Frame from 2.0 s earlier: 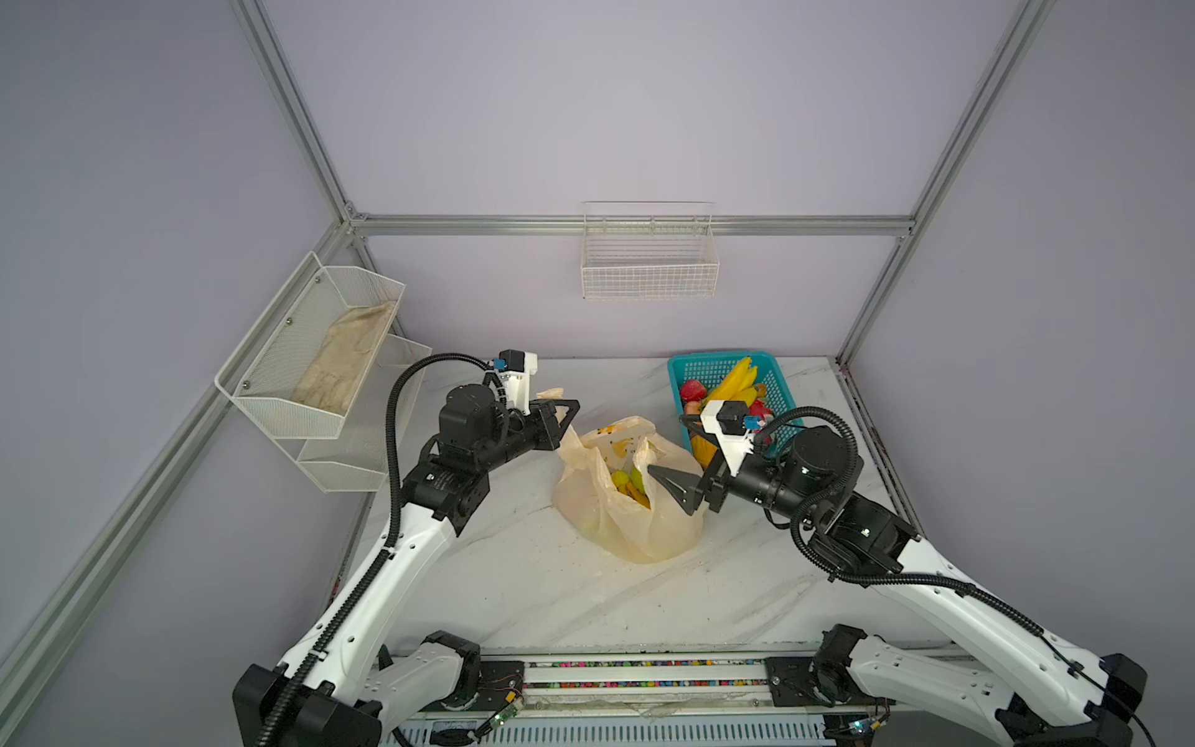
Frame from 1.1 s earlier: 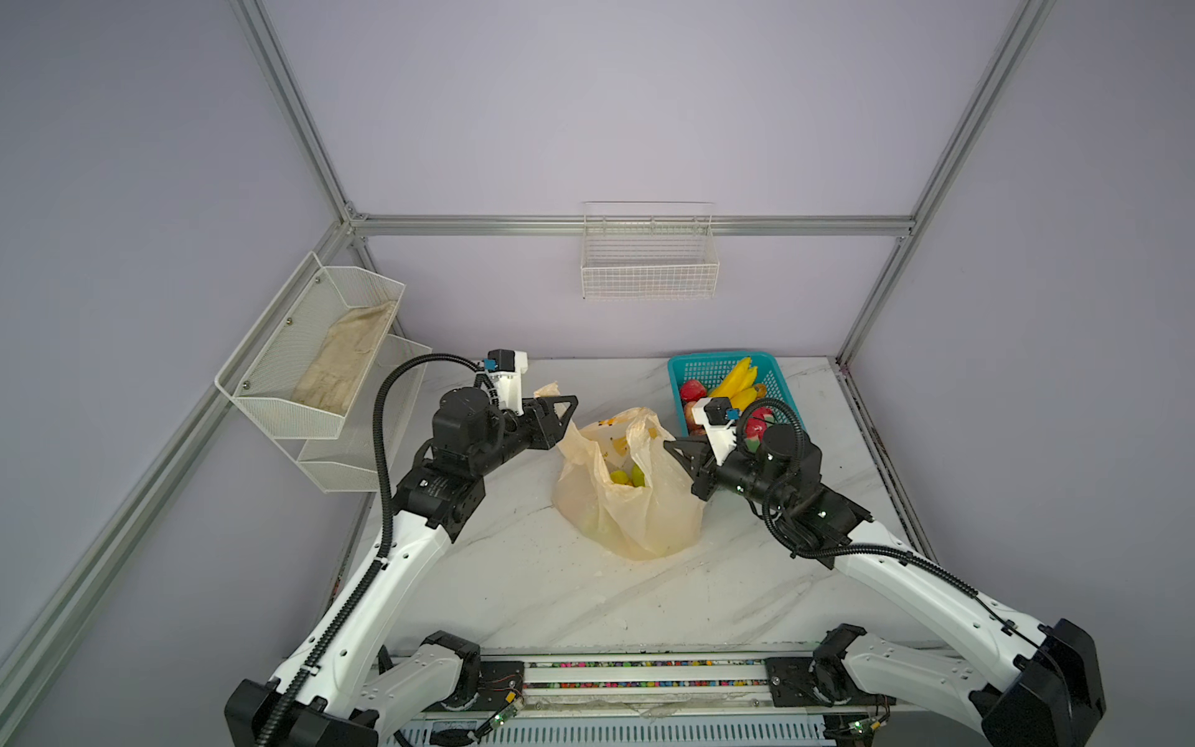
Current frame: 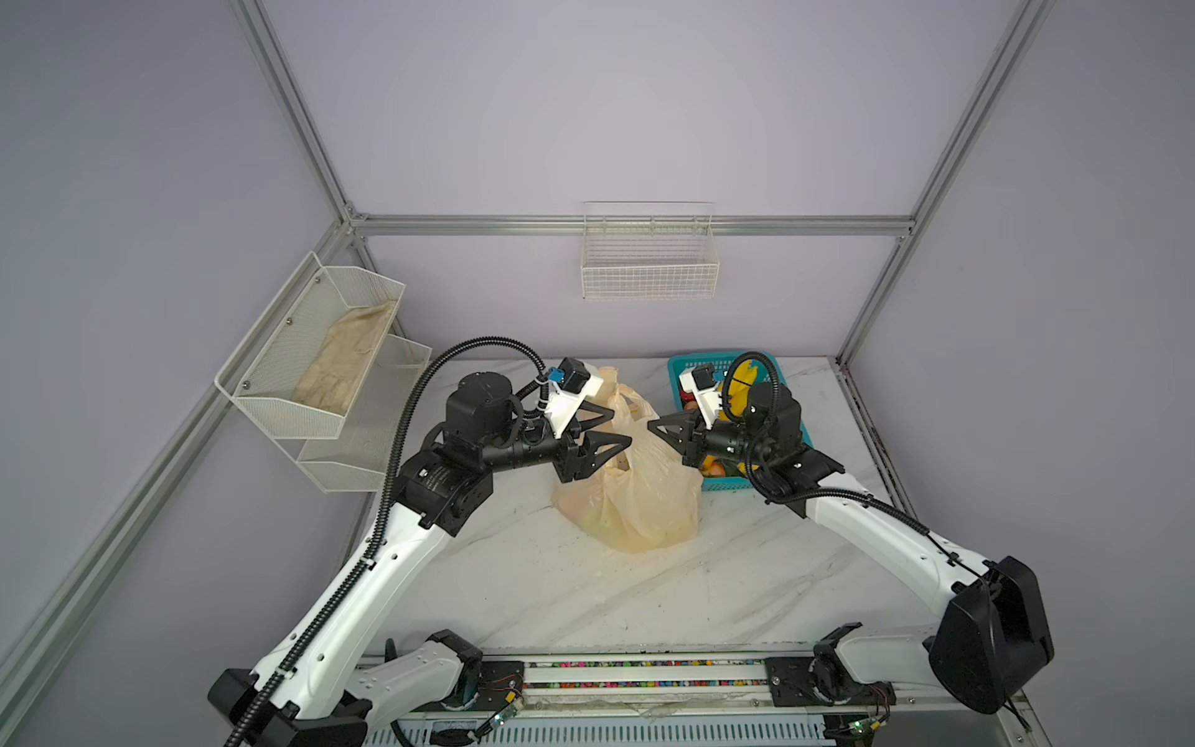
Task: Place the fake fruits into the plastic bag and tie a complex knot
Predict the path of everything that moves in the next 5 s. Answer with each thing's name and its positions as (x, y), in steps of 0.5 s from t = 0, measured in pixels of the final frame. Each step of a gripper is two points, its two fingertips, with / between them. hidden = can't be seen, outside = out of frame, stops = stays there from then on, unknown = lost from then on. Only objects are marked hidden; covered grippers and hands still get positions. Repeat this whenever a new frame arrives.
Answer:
translucent beige plastic bag: (627, 476) (627, 477) (625, 476) (625, 476) (616, 470) (593, 461) stops
robot's left gripper: (614, 415)/(630, 440) (607, 405)/(626, 427) (591, 392)/(611, 411) (614, 399)/(624, 408) (619, 394)/(620, 394) (620, 385)/(621, 386) (620, 375)/(621, 375) (628, 377)/(629, 378) (631, 386)/(632, 387) stops
robot's right gripper: (648, 424)/(648, 424) (648, 424)/(648, 424) (648, 424)/(648, 424) (648, 425)/(648, 425) (639, 423)/(639, 423) (617, 411)/(619, 406) (652, 445)/(667, 411) (611, 428)/(631, 384) (613, 431)/(615, 426) (605, 428)/(626, 399) (617, 387)/(637, 380)

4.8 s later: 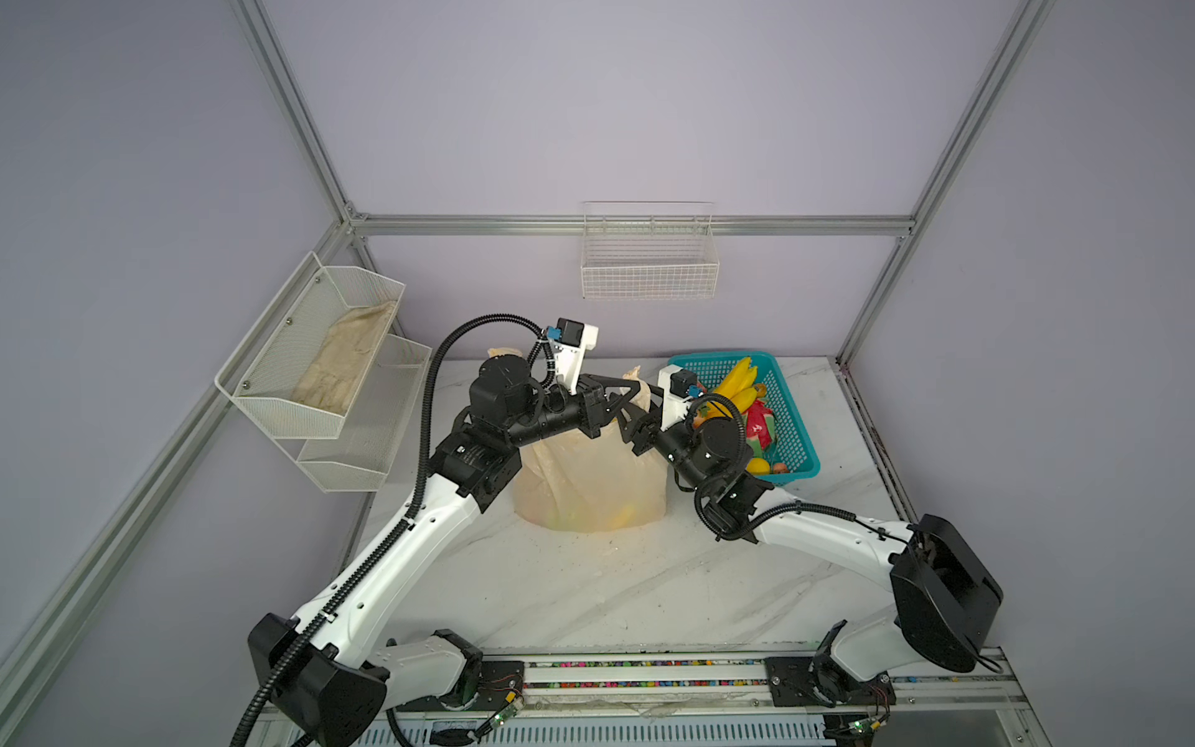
robot's left gripper: (638, 386)/(639, 386) (639, 390)/(639, 390) (635, 390)/(636, 391) (635, 390)/(636, 391) (635, 391)/(636, 391) (601, 388)/(624, 396) (520, 386)/(564, 402) (551, 384)/(580, 409) (574, 374)/(587, 393) (577, 377)/(578, 378) (611, 417)/(611, 418)
robot's right gripper: (611, 395)/(633, 382) (621, 401)/(633, 398) (612, 423)/(634, 408) (632, 435)/(648, 397) (627, 427)/(627, 408) (628, 417)/(628, 417) (634, 410)/(635, 409) (635, 409)/(635, 409) (634, 406)/(635, 406) (636, 395)/(636, 395) (632, 387)/(632, 386)

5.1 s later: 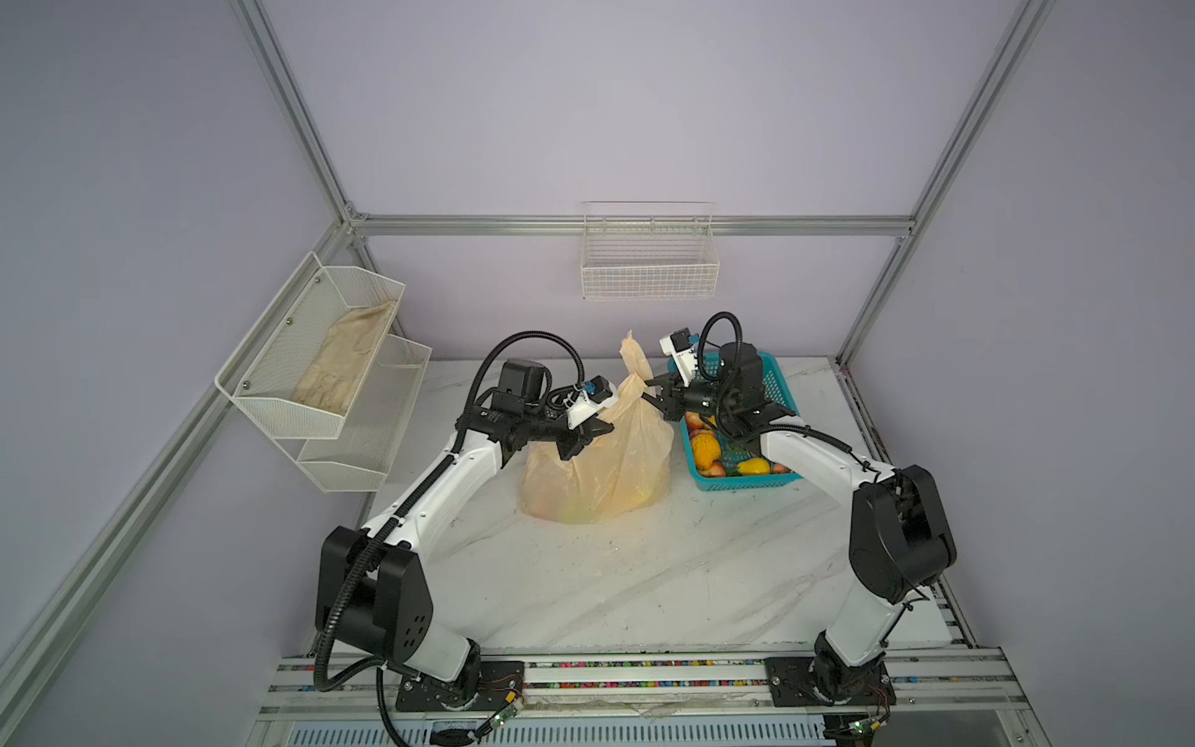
robot's left gripper: (612, 426)/(612, 428) (613, 419)/(613, 420) (614, 420)/(615, 421) (613, 420)/(614, 420) (612, 419)/(613, 420) (612, 419)/(612, 421) (612, 419)/(612, 421) (611, 405)/(614, 414) (602, 356)/(619, 383) (634, 369)/(638, 374) (630, 369)/(631, 369)
robot's right gripper: (633, 387)/(633, 387) (630, 396)/(630, 396) (629, 405)/(630, 399) (628, 410)/(630, 399) (626, 409)/(629, 392) (622, 410)/(627, 383) (621, 403)/(623, 384) (622, 398)/(622, 398) (626, 405)/(626, 405) stops

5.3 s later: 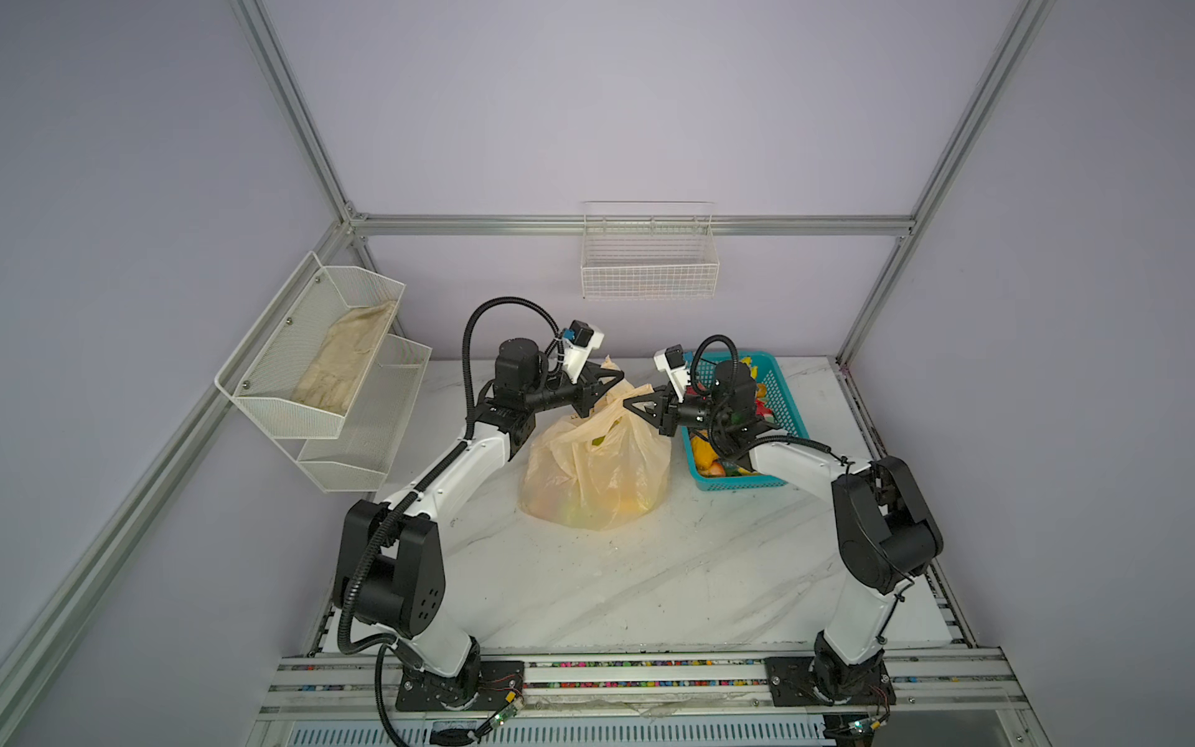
robot's left gripper: (622, 374)/(623, 374) (621, 402)/(625, 408) (621, 411)/(622, 413) (621, 414)/(621, 415) (619, 416)/(620, 417) (619, 423)/(619, 424) (618, 427)/(619, 428) (618, 428)/(619, 428) (615, 426)/(620, 432) (593, 407)/(611, 430) (585, 407)/(604, 427)

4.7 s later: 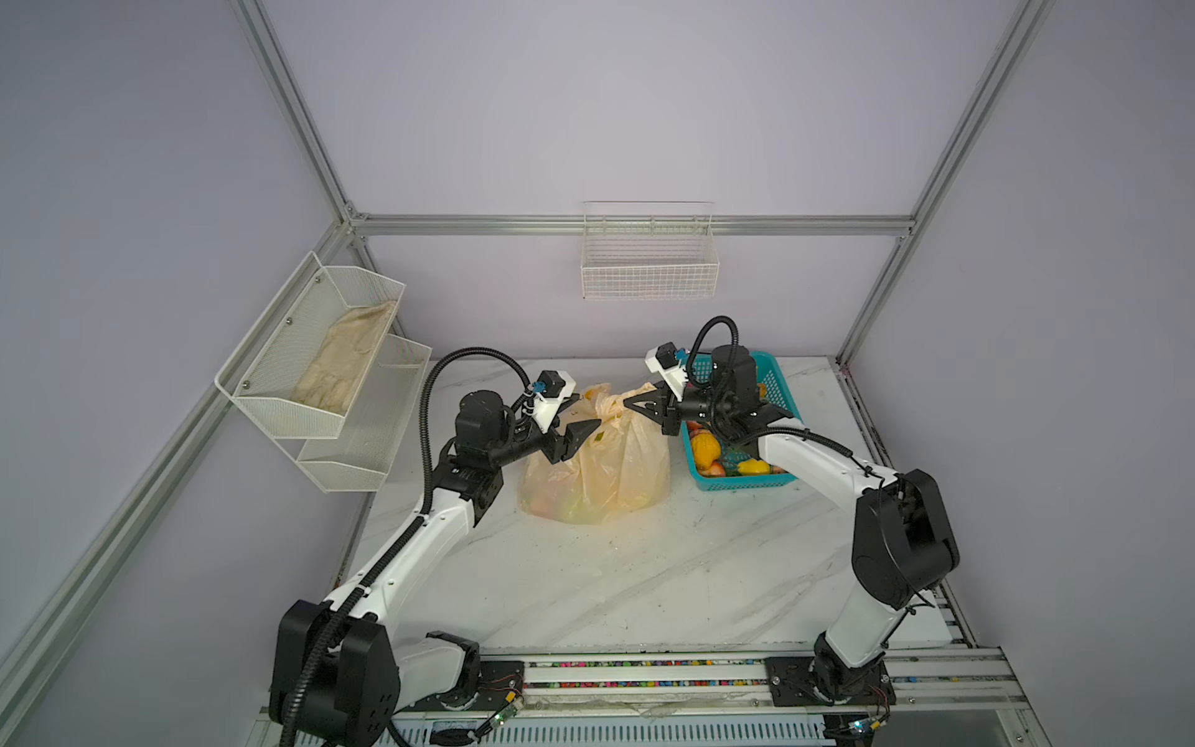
robot's left gripper: (580, 398)/(600, 421) (589, 406)/(605, 425) (584, 407)/(602, 434) (598, 408)/(603, 415) (599, 406)/(600, 407) (591, 421)/(599, 435) (598, 406)/(607, 425) (605, 402)/(613, 414) (614, 409)/(618, 415) stops
robot's right gripper: (624, 402)/(624, 402) (624, 406)/(624, 406) (622, 405)/(622, 405) (619, 403)/(619, 403) (621, 400)/(621, 400) (626, 399)/(626, 399) (626, 400)/(626, 400) (624, 400)/(624, 400) (621, 398)/(621, 397) (619, 406)/(622, 395) (615, 425)/(620, 399)

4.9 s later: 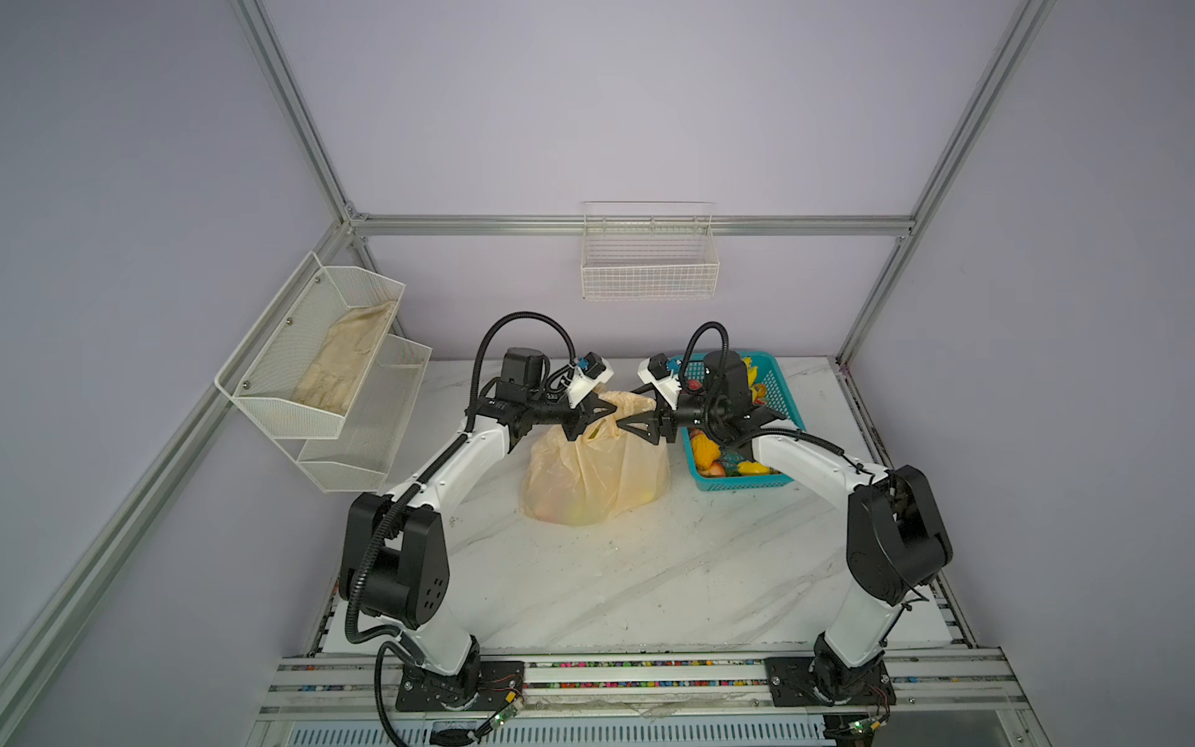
robot's right gripper: (616, 424)/(622, 399) (612, 417)/(614, 404) (614, 413)/(614, 413) (616, 408)/(616, 407) (616, 401)/(616, 400) (607, 396)/(608, 395) (611, 392)/(612, 391) (610, 396)/(610, 396) (609, 397)/(609, 397) (610, 397)/(612, 394) (623, 407)/(633, 384)

